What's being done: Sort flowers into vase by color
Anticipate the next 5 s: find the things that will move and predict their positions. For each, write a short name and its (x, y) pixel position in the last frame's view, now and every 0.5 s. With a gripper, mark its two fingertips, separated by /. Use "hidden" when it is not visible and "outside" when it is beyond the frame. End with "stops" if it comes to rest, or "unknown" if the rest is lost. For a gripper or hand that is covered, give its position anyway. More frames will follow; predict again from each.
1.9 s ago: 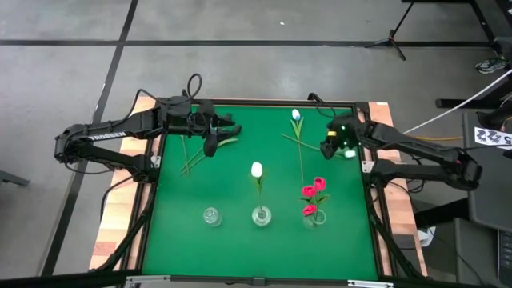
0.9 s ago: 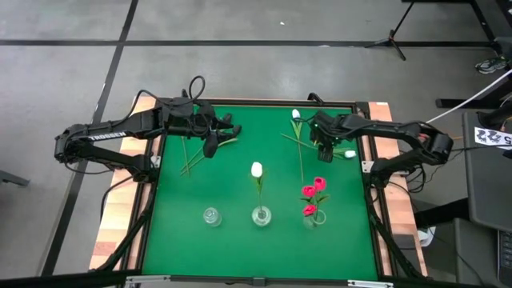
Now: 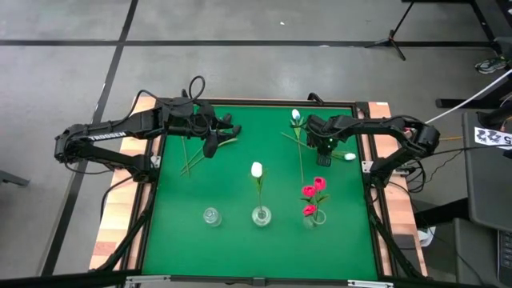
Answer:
white tulip: (326, 150) (334, 124) (329, 111) (318, 110) (312, 114) (307, 124) (308, 154) (314, 194) (293, 224) (266, 196) (267, 198)
pink tulip: (310, 213) (310, 213) (310, 213) (310, 213) (310, 213) (310, 213) (310, 213) (310, 213) (310, 213) (323, 198) (326, 200)
robot's right gripper: (321, 151)/(321, 150) (328, 129)/(328, 129) (332, 97)/(332, 97) (311, 113)/(311, 113) (306, 111)/(305, 111) (302, 125)/(302, 125) (303, 152)/(303, 152) (305, 195)/(305, 195) (285, 225)/(285, 226) (266, 188)/(266, 188) (267, 188)/(267, 188)

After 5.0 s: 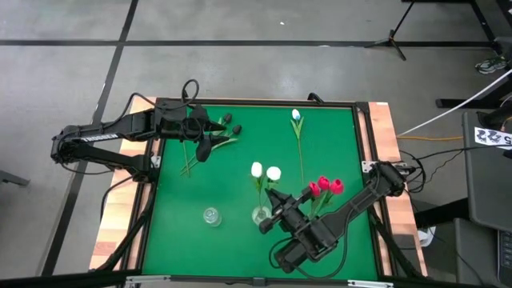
white tulip: (258, 187) (258, 187) (258, 187) (258, 187) (258, 187) (258, 187) (258, 189) (258, 196) (257, 199) (257, 202) (256, 203)
round clear glass vase: (262, 216) (262, 216) (262, 216) (262, 216) (262, 216) (262, 216) (262, 218) (262, 224) (262, 227) stops
robot's right gripper: (267, 188)/(267, 188) (270, 187)/(270, 187) (270, 187)/(270, 187) (270, 183)/(270, 183) (270, 185)/(270, 185) (270, 189)/(270, 189) (265, 193)/(264, 194) (265, 200)/(264, 201) (265, 195)/(263, 195) stops

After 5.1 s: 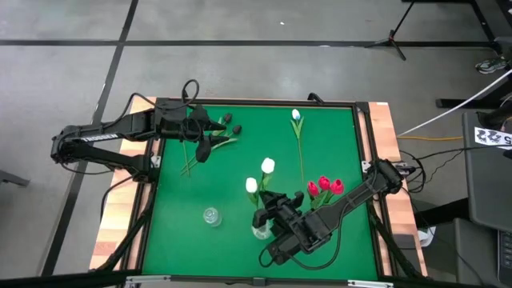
robot's left gripper: (226, 129)/(228, 139) (226, 129)/(228, 139) (226, 127)/(228, 137) (231, 123)/(232, 133) (229, 115)/(232, 123) (227, 122)/(230, 129) (227, 119)/(230, 127) (224, 120)/(228, 127) (222, 120)/(227, 127) (221, 122)/(225, 129) (220, 123)/(224, 131)
robot's right gripper: (262, 191)/(261, 191) (265, 189)/(256, 191) (270, 184)/(261, 187) (290, 154)/(297, 143) (337, 91)/(351, 79) (321, 112)/(327, 97) (320, 127)/(325, 114) (318, 137)/(325, 130) (305, 141)/(312, 135) (297, 139)/(304, 134) (295, 141)/(301, 137)

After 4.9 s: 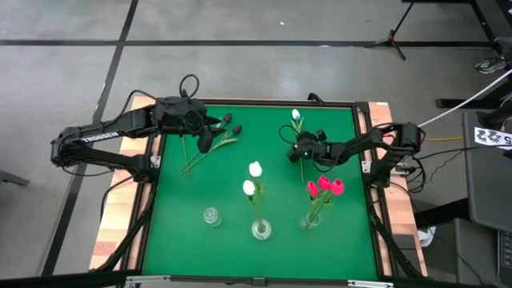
white tulip: (298, 138) (294, 141) (306, 104) (345, 73) (352, 92) (340, 165) (320, 234) (288, 253) (258, 247) (260, 248) (314, 237)
robot's right gripper: (293, 140)/(300, 135) (295, 142)/(296, 142) (302, 112)/(302, 112) (348, 81)/(348, 81) (358, 94)/(358, 94) (334, 167)/(334, 167) (317, 232)/(317, 232) (287, 257)/(287, 257) (261, 246)/(261, 246) (265, 241)/(265, 241) (310, 234)/(310, 234)

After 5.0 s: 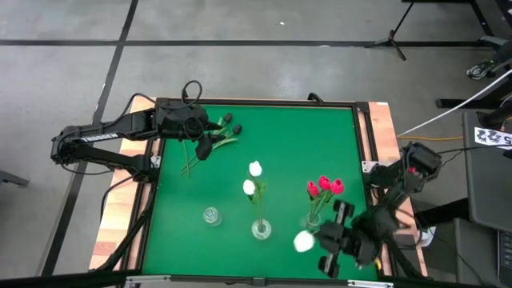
white tulip: (314, 237) (315, 236) (304, 233) (263, 225) (244, 227) (250, 235) (262, 245) (272, 252) hidden hidden hidden
robot's left gripper: (221, 128)/(225, 137) (221, 129)/(225, 137) (221, 129)/(225, 137) (221, 129)/(225, 137) (218, 132)/(222, 140) (219, 131)/(222, 140) (221, 137)/(224, 146) (208, 177)/(198, 188) (219, 213)/(208, 226) (217, 213)/(206, 226) (221, 204)/(212, 219)
robot's right gripper: (310, 234)/(310, 234) (295, 232)/(295, 232) (307, 232)/(307, 232) (274, 231)/(274, 231) (247, 226)/(247, 226) (245, 234)/(245, 234) (250, 245)/(250, 245) (273, 241)/(273, 241) (261, 227)/(261, 227) (281, 271)/(281, 271) outside

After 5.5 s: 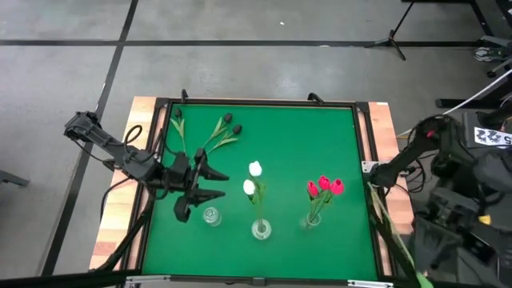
white tulip: (410, 256) (378, 242) (346, 227) (290, 233) (252, 238) (257, 239) (258, 236) (254, 233) (244, 226) (238, 223) (234, 222)
robot's left gripper: (228, 179)/(225, 193) (229, 173)/(228, 186) (230, 170)/(229, 183) (229, 175)/(228, 188) (229, 176)/(228, 189) (225, 185)/(223, 199) (240, 220)/(234, 235) (248, 221)/(242, 236) (248, 219)/(242, 234) (246, 225)/(244, 230) (245, 227)/(245, 228)
robot's right gripper: (424, 279)/(424, 279) (400, 220)/(400, 220) (339, 226)/(339, 226) (291, 236)/(291, 236) (257, 239)/(257, 239) (253, 238)/(253, 238) (254, 232)/(255, 232) (250, 235)/(250, 235) (241, 225)/(241, 225) (241, 225)/(241, 225) (240, 236)/(241, 229)

